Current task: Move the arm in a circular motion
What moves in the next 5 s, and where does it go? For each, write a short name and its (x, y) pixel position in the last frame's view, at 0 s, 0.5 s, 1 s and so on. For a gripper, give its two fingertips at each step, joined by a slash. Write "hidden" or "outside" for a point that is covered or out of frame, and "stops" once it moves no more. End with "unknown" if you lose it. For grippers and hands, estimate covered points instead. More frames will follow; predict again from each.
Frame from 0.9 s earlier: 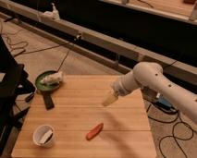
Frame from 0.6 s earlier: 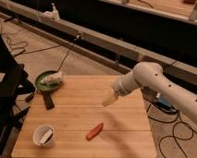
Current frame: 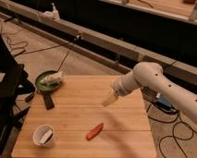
robot's right gripper: (104, 104)/(112, 87) (104, 104)/(112, 87) (105, 100)/(109, 91) (116, 93)/(117, 92) (123, 83)/(124, 82) (108, 78)/(109, 77) (91, 86)/(91, 85) (97, 97)/(97, 95) (120, 94)/(121, 93) (127, 81)/(128, 80) (107, 76)/(107, 75)

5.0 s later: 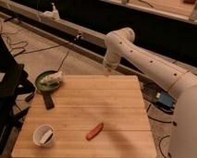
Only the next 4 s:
robot's right gripper: (107, 76)/(107, 75) (88, 89)/(88, 88) (91, 104)/(92, 103) (118, 94)/(118, 93) (120, 79)/(120, 78) (97, 76)/(98, 75) (88, 89)/(88, 88) (101, 103)/(102, 102) (123, 93)/(124, 92)

